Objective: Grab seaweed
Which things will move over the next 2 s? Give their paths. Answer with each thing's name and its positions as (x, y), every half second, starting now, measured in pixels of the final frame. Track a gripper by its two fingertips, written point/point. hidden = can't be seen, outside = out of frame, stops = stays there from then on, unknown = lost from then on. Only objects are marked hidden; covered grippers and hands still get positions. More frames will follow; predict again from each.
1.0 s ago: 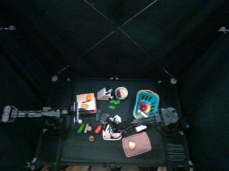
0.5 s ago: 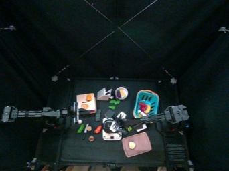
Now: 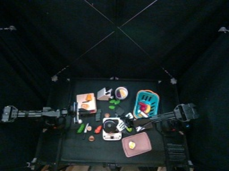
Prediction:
white slotted spatula: (123, 125) (131, 128) (136, 129) (138, 127) (140, 125)
robot's right gripper: (115, 126)/(120, 119) (123, 129)/(129, 124) (133, 132)/(138, 127) (137, 130)/(143, 125) (137, 125)/(144, 120)

